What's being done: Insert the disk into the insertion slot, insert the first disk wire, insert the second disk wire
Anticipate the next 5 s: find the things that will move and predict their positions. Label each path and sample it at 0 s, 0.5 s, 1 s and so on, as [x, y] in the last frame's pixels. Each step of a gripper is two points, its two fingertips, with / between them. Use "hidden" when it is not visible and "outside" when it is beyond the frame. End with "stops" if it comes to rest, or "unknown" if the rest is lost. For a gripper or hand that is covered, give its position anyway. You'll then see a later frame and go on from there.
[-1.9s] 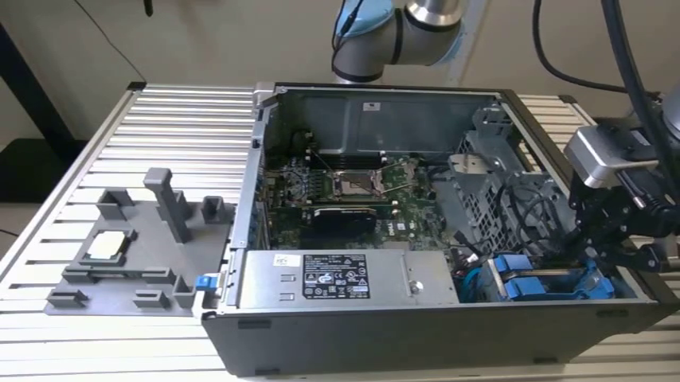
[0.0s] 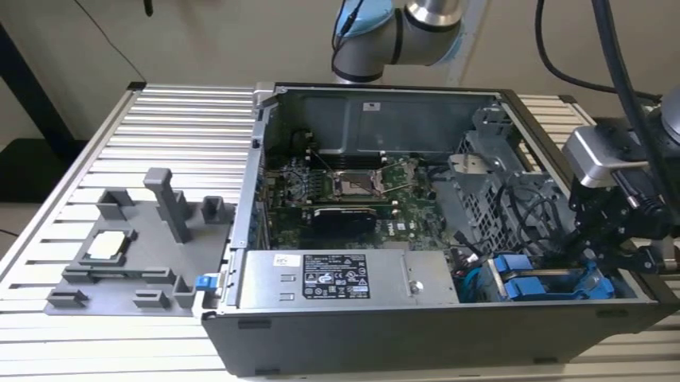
black disk data cable: [503, 205] [503, 205] [502, 205] [502, 206] [501, 206] [499, 206] [493, 203] [487, 199] [481, 196] stops
gripper: [573, 246]/[577, 254] [572, 247]/[576, 255] [571, 247]/[575, 255] [569, 249]/[573, 256] [568, 250]/[572, 258] [566, 247]/[573, 261] [566, 246]/[574, 260] [567, 244]/[575, 259] [570, 240]/[578, 255] [581, 228]/[590, 243] [589, 215]/[598, 230]

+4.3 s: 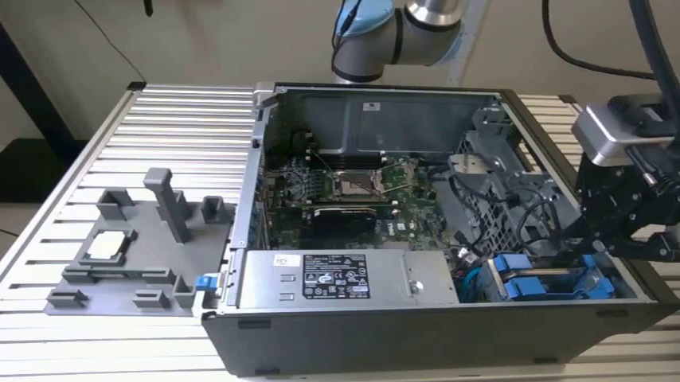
gripper: [577, 233]/[585, 248] [587, 220]/[597, 235] [583, 209]/[591, 223] [566, 196]/[574, 210] [546, 185]/[553, 198] [527, 183]/[533, 195] [527, 191]/[534, 203] [520, 189]/[527, 201] [515, 187]/[522, 199] [511, 188]/[519, 200] [504, 188]/[512, 199]

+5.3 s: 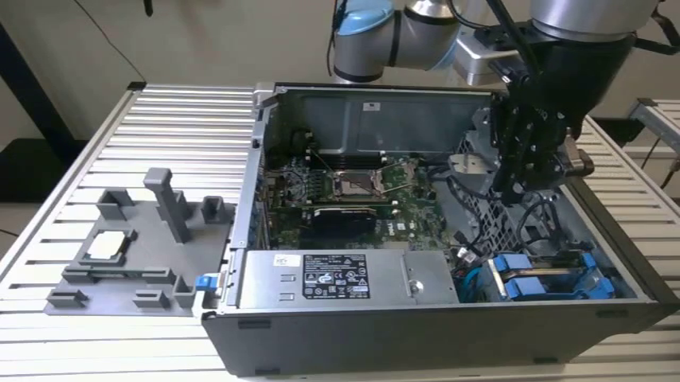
black disk data cable: [475, 194] [475, 194] [475, 194] [475, 194] [475, 192] [477, 194] [479, 196] [481, 199] [484, 203] stops
gripper: [502, 189]/[510, 200] [502, 193]/[511, 204] [498, 196]/[508, 206] [495, 197]/[504, 207] [499, 199]/[504, 204] [502, 199]/[506, 204] [504, 204]/[507, 208] [509, 216]/[513, 220] [515, 228]/[518, 232] [518, 236]/[522, 240] [514, 228]/[517, 232]

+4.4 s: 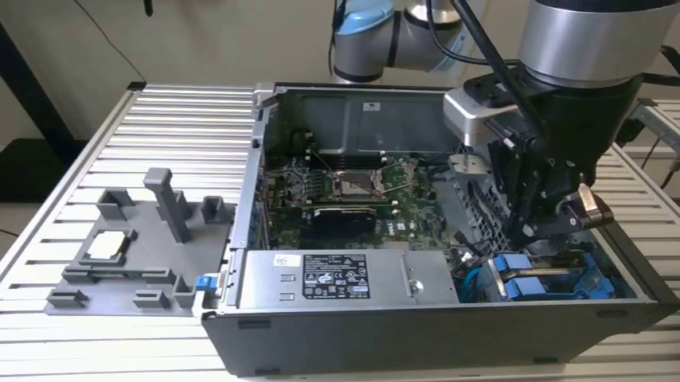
black disk data cable: [486, 207] [484, 206] [484, 206] [484, 207] [486, 208] [490, 209] [492, 210] [496, 210] stops
gripper: [518, 236]/[522, 240] [514, 229]/[518, 233] [513, 230]/[516, 234] [515, 232]/[518, 237] [521, 236]/[525, 241] [529, 240]/[533, 245] [536, 244]/[539, 248] [539, 245]/[542, 250] stops

